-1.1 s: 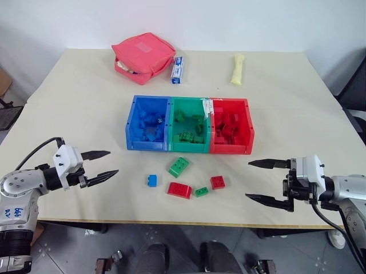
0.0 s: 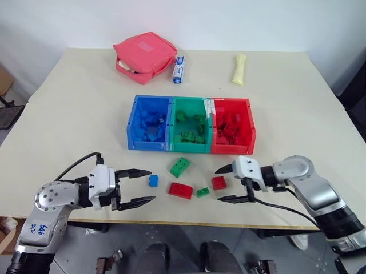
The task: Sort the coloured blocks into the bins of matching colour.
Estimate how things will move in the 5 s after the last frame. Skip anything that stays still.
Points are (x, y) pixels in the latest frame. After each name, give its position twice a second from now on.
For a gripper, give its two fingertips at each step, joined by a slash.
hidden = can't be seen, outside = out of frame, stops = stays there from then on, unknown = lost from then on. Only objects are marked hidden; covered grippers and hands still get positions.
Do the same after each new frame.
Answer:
small red square block: (218, 183) (226, 157) (233, 118) (222, 124) (220, 124) (224, 124) hidden hidden hidden (221, 124) (219, 124)
small green block: (202, 192) (202, 192) (202, 193) (200, 192) (200, 192) (197, 164) (190, 127) (191, 136) stops
long red curved block: (181, 191) (180, 191) (180, 191) (178, 191) (178, 191) (179, 191) (178, 191) (179, 191) (178, 191) (178, 191) (189, 166)
left gripper: (152, 173)/(156, 197) (146, 158)/(154, 179) (139, 140)/(151, 158) (143, 159)/(147, 180) (140, 172)/(142, 195) (130, 163)/(136, 183) (122, 143)/(135, 158) (124, 151)/(135, 168) (124, 162)/(132, 181) (125, 174)/(129, 195) (131, 156)/(139, 176)
right gripper: (215, 172)/(217, 199) (226, 151)/(222, 162) (248, 117)/(236, 132) (254, 151)/(248, 176) (225, 177)/(226, 198) (196, 157)/(195, 169) (192, 119)/(184, 133) (190, 126)/(179, 149) (185, 150)/(178, 174) (179, 175)/(176, 200) (192, 158)/(188, 175)

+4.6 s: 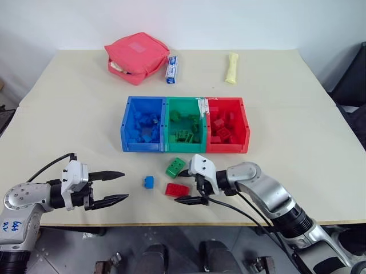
small green block: (189, 138) (190, 137) (190, 137) (189, 137) (191, 137) (193, 137) (195, 137) (197, 137) (197, 137) stops
long red curved block: (177, 190) (192, 160) (207, 142) (222, 130) (226, 128) (229, 128) (231, 128) (233, 129) (232, 129) (230, 129) (230, 128)
large green block: (176, 167) (176, 167) (176, 167) (176, 167) (176, 167) (176, 167) (176, 167) (189, 141) (195, 123) (187, 125) (185, 125)
left gripper: (125, 174)/(129, 195) (133, 152)/(141, 171) (126, 145)/(136, 162) (108, 148)/(119, 163) (119, 154)/(128, 167) (146, 159)/(152, 170) (173, 164)/(176, 173) (186, 139)/(190, 148) (172, 123)/(180, 135) (118, 129)/(133, 148) (126, 158)/(134, 181)
right gripper: (177, 175)/(174, 200) (196, 154)/(192, 169) (215, 146)/(211, 162) (235, 147)/(230, 171) (241, 154)/(237, 183) (240, 162)/(236, 193) (239, 171)/(234, 203) (260, 153)/(245, 178) (264, 142)/(245, 164) (240, 148)/(228, 174) (232, 156)/(225, 185)

